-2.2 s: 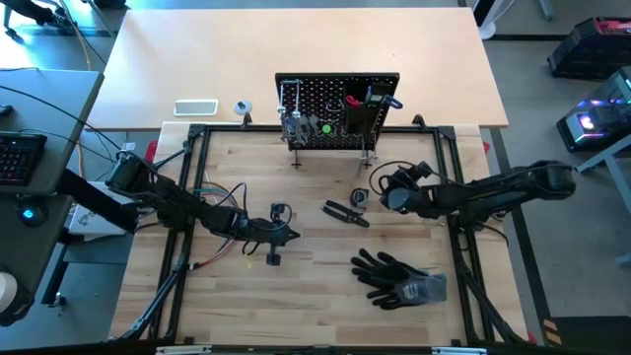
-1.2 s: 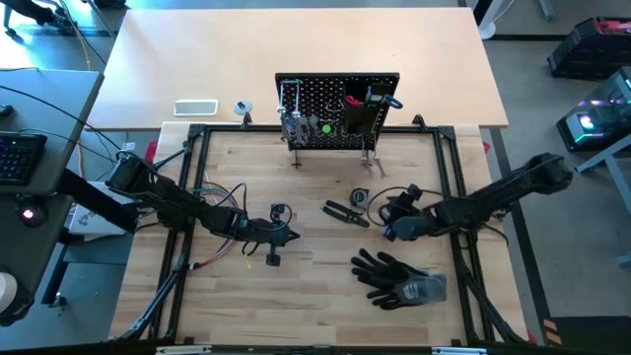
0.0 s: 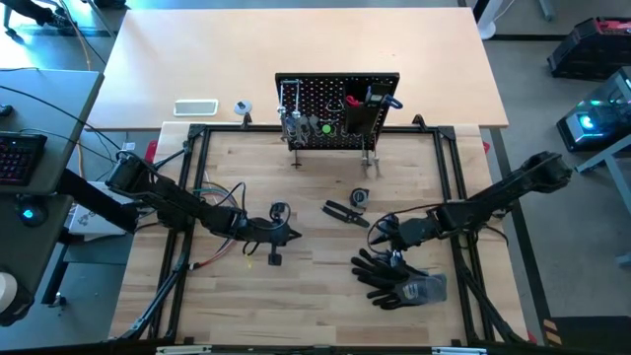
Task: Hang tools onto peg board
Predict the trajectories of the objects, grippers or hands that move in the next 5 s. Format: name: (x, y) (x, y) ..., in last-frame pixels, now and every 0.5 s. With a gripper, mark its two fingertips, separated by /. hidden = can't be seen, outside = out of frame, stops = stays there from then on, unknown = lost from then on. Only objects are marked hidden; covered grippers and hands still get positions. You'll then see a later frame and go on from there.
black wire stripper pliers: (345, 214) (345, 214) (345, 214) (345, 214) (345, 214) (345, 214) (345, 214) (342, 217) (335, 227) stops
robot's left gripper: (301, 236)/(301, 236) (308, 218)/(308, 218) (296, 200)/(296, 200) (282, 193)/(282, 193) (280, 204)/(280, 204) (298, 214)/(299, 221) (308, 216)/(309, 223) (310, 208)/(312, 215) (317, 208)/(317, 216) (326, 213)/(326, 224) (325, 219)/(323, 229)
robot's right gripper: (370, 258)/(369, 245) (366, 255)/(364, 241) (363, 248)/(362, 233) (366, 246)/(365, 231) (370, 242)/(371, 228) (367, 233)/(371, 220) (359, 228)/(363, 216) (357, 223)/(358, 219) (350, 231)/(350, 230) stops

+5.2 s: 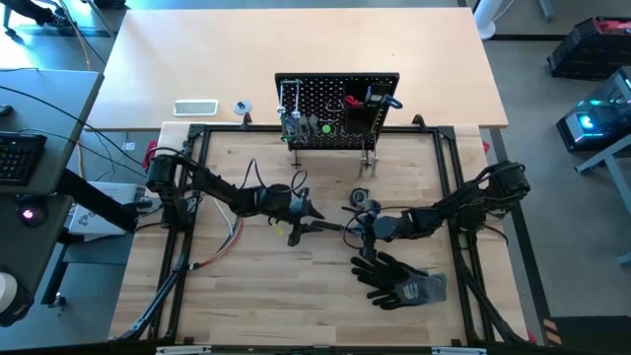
black wire stripper pliers: (334, 228) (334, 228) (334, 229) (333, 230) (327, 234) (329, 234) (332, 232) (336, 224) (337, 206) stops
robot's left gripper: (324, 219)/(323, 230) (330, 226)/(328, 234) (329, 231)/(329, 232) (328, 231)/(327, 232) (321, 232)/(320, 233) (324, 234)/(324, 235) (328, 231)/(327, 232) (335, 224)/(335, 225) (333, 204)/(333, 205) (332, 204)/(332, 206) (336, 208)/(336, 209)
robot's right gripper: (350, 231)/(350, 231) (350, 231)/(350, 231) (351, 232)/(351, 232) (351, 236)/(351, 234) (356, 235)/(357, 226) (353, 243)/(353, 233) (348, 239)/(348, 228) (357, 226)/(358, 214) (373, 213)/(376, 201) (358, 219)/(360, 205) (347, 215)/(348, 202)

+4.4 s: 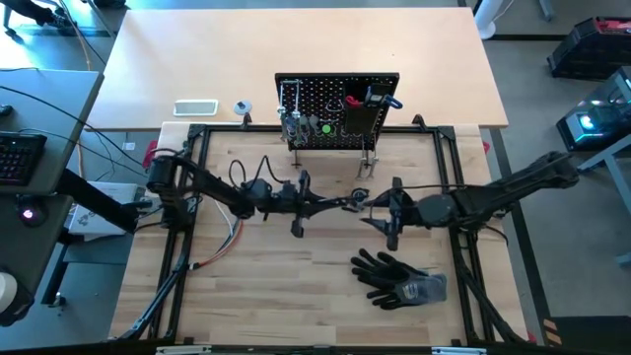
black wire stripper pliers: (337, 203) (335, 206) (335, 206) (338, 203) (371, 174) (398, 140) (391, 127) (385, 125) (382, 123) (379, 121) (376, 119)
robot's left gripper: (333, 204)/(333, 205) (335, 208)/(335, 210) (337, 209)/(337, 210) (338, 208)/(338, 211) (339, 191)/(339, 202) stops
robot's right gripper: (361, 218)/(363, 205) (350, 216)/(351, 202) (342, 210)/(342, 202) (344, 201)/(344, 200) (380, 169)/(380, 168) (399, 137)/(400, 136) (393, 118)/(394, 117) (386, 117)/(386, 116) (390, 111)/(391, 110) (383, 111)/(384, 110) (381, 112)/(382, 111)

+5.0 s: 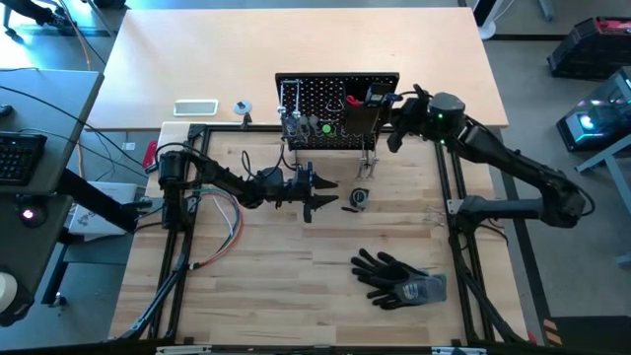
robot's left gripper: (338, 187)/(339, 197) (338, 187)/(338, 197) (338, 187)/(338, 198) (338, 188)/(338, 198) (338, 188)/(338, 199) (338, 203)/(337, 213) (334, 224)/(332, 234) (329, 225)/(328, 236) (328, 232)/(328, 242) stops
robot's right gripper: (381, 112)/(382, 111) (375, 116)/(376, 114) (370, 121)/(373, 117) (379, 121)/(384, 113) (397, 137)/(402, 128) (401, 183)/(405, 175) (378, 213)/(379, 205) (363, 227)/(362, 217) (354, 218)/(353, 210) (354, 211)/(353, 206) (356, 215)/(356, 215)

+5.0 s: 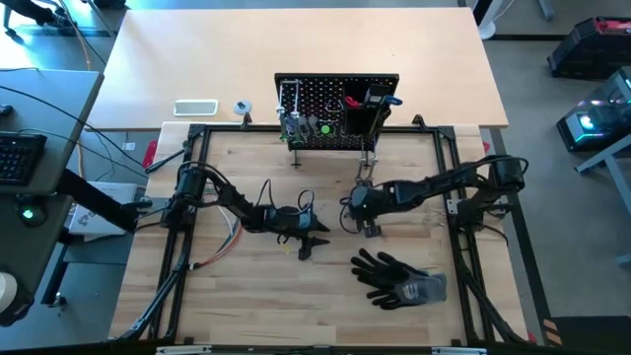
tape measure with strap: hidden hidden (378, 182) (381, 186) (374, 193) (372, 195) (376, 192) (377, 186) stops
robot's right gripper: (356, 215)/(356, 215) (346, 219)/(346, 219) (364, 190)/(364, 190) (380, 182)/(380, 182) (382, 177)/(382, 177) (377, 180)/(377, 180) (384, 174)/(384, 174) (380, 169)/(380, 169) stops

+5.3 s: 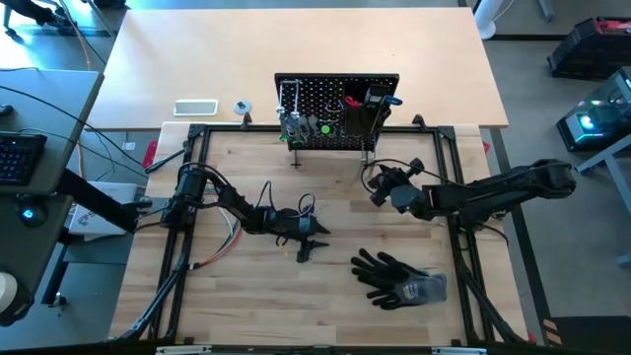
robot's right gripper: (380, 166)/(380, 166) (381, 166)/(381, 166) (379, 168)/(379, 168) (378, 172)/(378, 172) (378, 170)/(378, 170) (375, 166)/(375, 166) (375, 165)/(375, 165) (374, 167)/(374, 167) (374, 168)/(374, 168) (372, 172)/(378, 166) (374, 178)/(380, 171)

